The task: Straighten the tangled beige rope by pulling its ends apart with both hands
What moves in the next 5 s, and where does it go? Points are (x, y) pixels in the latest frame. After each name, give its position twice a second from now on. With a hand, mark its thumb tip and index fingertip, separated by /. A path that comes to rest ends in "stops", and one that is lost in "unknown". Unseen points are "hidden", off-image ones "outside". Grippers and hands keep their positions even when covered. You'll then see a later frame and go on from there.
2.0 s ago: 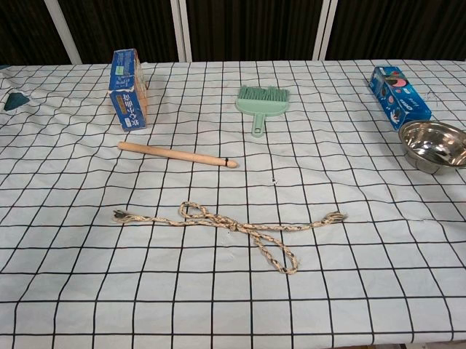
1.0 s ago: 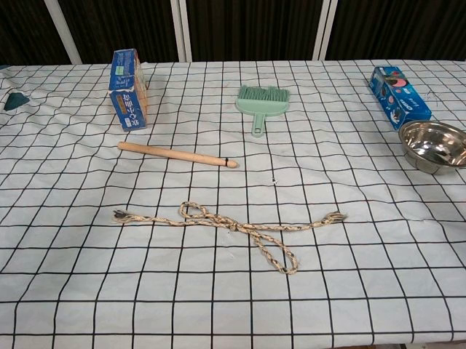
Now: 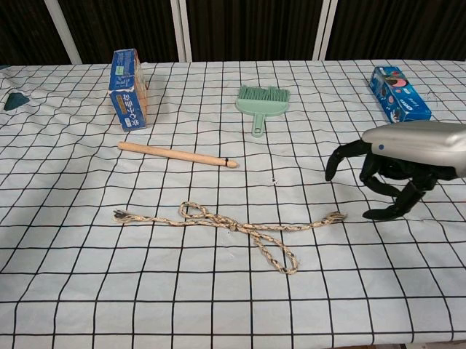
beige braided rope: (234, 228) (234, 228) (234, 228) (234, 228) (234, 228) (234, 228) (234, 227) (239, 225) (241, 224) (243, 223) (247, 221)
left robot hand: outside outside outside outside outside outside outside (0, 124)/(22, 78) (25, 160)/(73, 111) (71, 181)/(113, 140) (93, 206)/(133, 169)
right robot hand: (364, 215)/(328, 180) (335, 222)/(316, 202) (333, 223)/(322, 209) (327, 227)/(319, 216) (324, 228)/(321, 220) (323, 227)/(323, 220) (322, 225)/(324, 220) (327, 219)/(329, 213) (329, 211)/(331, 204) (331, 205)/(334, 199) (334, 199)/(337, 193)

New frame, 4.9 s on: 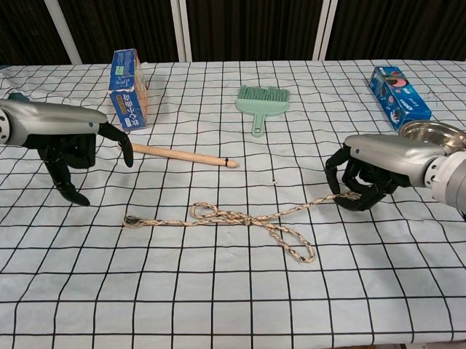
beige braided rope: (247, 221) (249, 220) (250, 218) (251, 217) (252, 216) (253, 216) (254, 213) (256, 203) (257, 175) (260, 149) (262, 153)
left robot hand: (88, 204)/(130, 165) (113, 217)/(145, 184) (129, 222)/(151, 196) (142, 227)/(155, 207) (148, 225)/(156, 213) (152, 223)/(155, 216) (153, 220)/(155, 216) (154, 213)/(156, 209) (132, 175)/(134, 171) (61, 132)/(65, 127) (20, 137)/(23, 132)
right robot hand: (334, 200)/(337, 194) (334, 196)/(337, 190) (335, 194)/(338, 188) (335, 191)/(338, 186) (336, 189)/(339, 183) (338, 189)/(340, 183) (340, 190)/(343, 184) (345, 185)/(348, 179) (371, 174)/(375, 169) (445, 164)/(447, 158) outside

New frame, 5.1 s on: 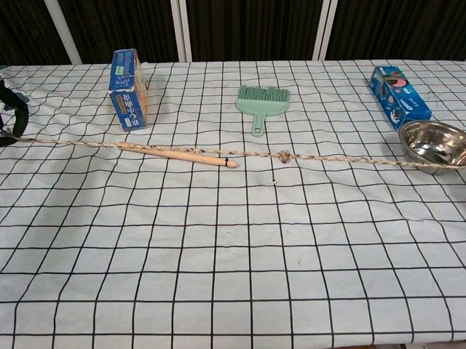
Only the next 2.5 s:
beige braided rope: (262, 155) (259, 184) (261, 194) stops
left robot hand: (13, 140)/(16, 135) (8, 156)/(11, 151) (16, 172)/(19, 167) (15, 181)/(32, 163) (4, 185)/(39, 145) outside

